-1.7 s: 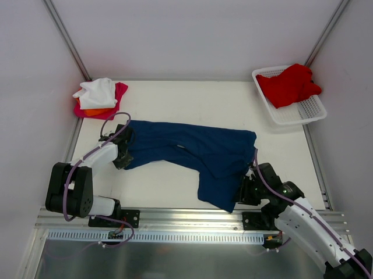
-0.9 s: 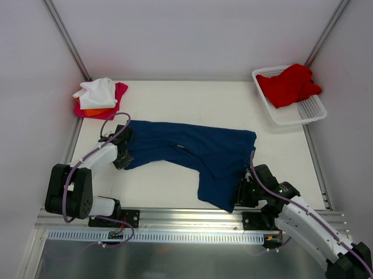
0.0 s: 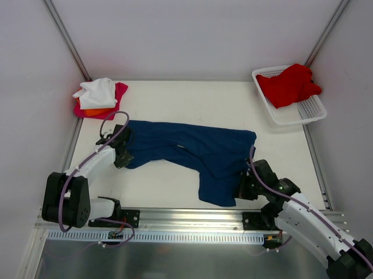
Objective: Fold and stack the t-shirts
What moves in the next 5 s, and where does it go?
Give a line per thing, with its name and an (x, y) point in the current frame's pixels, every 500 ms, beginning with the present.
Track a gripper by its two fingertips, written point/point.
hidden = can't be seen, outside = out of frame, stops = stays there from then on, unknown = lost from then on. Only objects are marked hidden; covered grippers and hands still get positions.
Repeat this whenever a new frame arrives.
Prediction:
navy blue t-shirt: (196, 153) (194, 150) (192, 146) (189, 141) (187, 139) (186, 138) (186, 136) (185, 134) stops
robot's left gripper: (124, 164)/(125, 164) (123, 151)/(124, 150) (113, 145)/(114, 144) (114, 135)/(114, 135) (117, 126)/(117, 126) (120, 124)/(120, 124) (121, 123)/(121, 123) (123, 120)/(124, 119) (123, 117)/(124, 116) (115, 113)/(130, 105) (119, 113)/(135, 105)
robot's right gripper: (233, 196)/(233, 196) (234, 175)/(234, 175) (245, 161)/(245, 161) (249, 151)/(249, 151) (251, 141)/(251, 141) (249, 134)/(249, 134) (246, 130)/(246, 130) (245, 131)/(245, 131) (245, 131)/(245, 131) (241, 129)/(250, 133) (232, 120)/(242, 123)

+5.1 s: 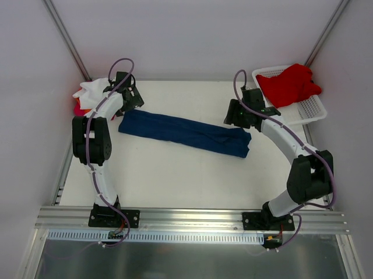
robot's left gripper: (123, 114)/(139, 106) (127, 119)/(143, 112) (127, 119)/(143, 112) (127, 119)/(143, 112) (127, 121)/(143, 114) (126, 121)/(142, 114) (126, 121)/(142, 114) (126, 121)/(142, 114) (126, 121)/(142, 114) (128, 120)/(144, 113) (135, 122)/(151, 116)
robot's right gripper: (225, 122)/(236, 124) (219, 133)/(227, 135) (217, 139)/(224, 141) (217, 140)/(222, 141) (218, 138)/(224, 139) (219, 142)/(224, 143) (222, 142)/(222, 142) (225, 133)/(226, 134) (221, 133)/(229, 134) (206, 131)/(213, 131) (203, 140)/(210, 141)

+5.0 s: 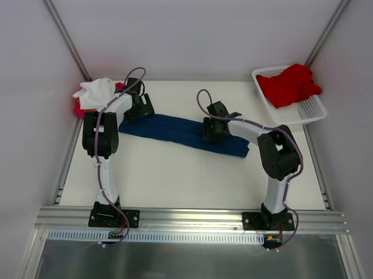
robot's left gripper: (135, 122)/(151, 116) (135, 122)/(151, 116) (136, 129)/(152, 123) (145, 140)/(163, 137) (151, 150)/(169, 148) (161, 153)/(180, 153) (173, 156)/(192, 158) (177, 162)/(196, 164) (164, 144)/(185, 144) (145, 137)/(166, 133) (133, 135)/(152, 128)
robot's right gripper: (203, 140)/(210, 141) (203, 141)/(211, 141) (210, 135)/(217, 136) (208, 128)/(215, 129) (202, 119)/(209, 120) (197, 116)/(205, 116) (190, 115)/(197, 116) (188, 114)/(195, 116) (192, 118)/(199, 119) (191, 122)/(199, 122) (183, 151)/(191, 149)

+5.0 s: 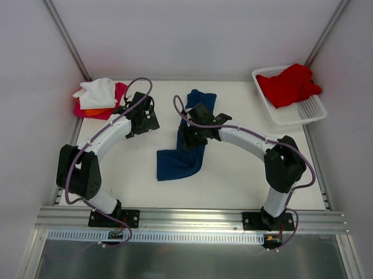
navy blue t-shirt: (189, 138) (189, 138) (189, 138) (189, 138) (189, 138) (189, 138) (189, 139) (191, 146) (195, 149) stops
robot's left gripper: (134, 135)/(153, 128) (120, 138)/(138, 128) (120, 137)/(137, 127) (119, 137)/(137, 128) (119, 137)/(137, 128) (118, 137)/(136, 127) (118, 137)/(136, 127) (118, 137)/(136, 127) (119, 137)/(136, 127) (120, 137)/(138, 127) (130, 136)/(147, 128)
robot's right gripper: (183, 150)/(192, 147) (168, 170)/(176, 166) (161, 187)/(168, 182) (155, 177)/(162, 171) (157, 171)/(164, 165) (158, 174)/(165, 168) (157, 178)/(163, 173) (178, 196)/(185, 191) (197, 200)/(205, 196) (199, 199)/(208, 195) (192, 160)/(203, 155)

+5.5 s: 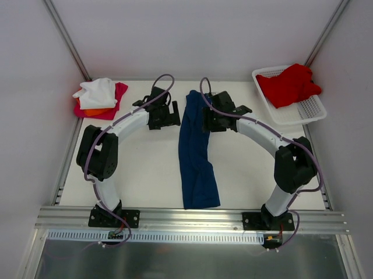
navy blue t-shirt: (197, 151) (197, 151) (197, 151) (197, 151) (197, 151) (197, 150) (192, 145) stops
robot's left gripper: (160, 127)/(179, 124) (183, 106)/(199, 101) (176, 100)/(191, 94) (180, 101)/(193, 93) (193, 104)/(194, 103) (188, 103)/(188, 103) (175, 99)/(176, 99) (169, 99)/(181, 90) (155, 123)/(169, 114) (149, 136)/(164, 127) (144, 135)/(160, 127)
robot's right gripper: (203, 130)/(212, 130) (214, 121)/(223, 122) (220, 117)/(229, 117) (220, 120)/(229, 121) (220, 120)/(229, 121) (220, 122)/(229, 123) (219, 121)/(228, 123) (218, 125)/(227, 127) (202, 148)/(209, 147) (193, 162)/(198, 160) (191, 164)/(196, 162)

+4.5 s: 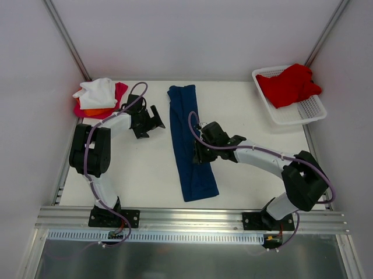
robot's left gripper: (149, 135)/(164, 126) (144, 135)/(160, 126) (142, 135)/(158, 126) (142, 136)/(157, 127) (141, 136)/(157, 127) (142, 136)/(157, 127) (143, 137)/(158, 128) (149, 143)/(164, 135) (160, 164)/(176, 158) (164, 184)/(180, 180) (176, 192)/(194, 188)
robot's right gripper: (193, 162)/(198, 160) (191, 164)/(196, 162) (192, 166)/(196, 164) (193, 165)/(193, 165) (190, 168)/(190, 168) (180, 170)/(181, 169) (181, 171)/(184, 170) (192, 155)/(198, 154) (207, 167)/(214, 166) (214, 175)/(221, 174) (218, 178)/(227, 176)

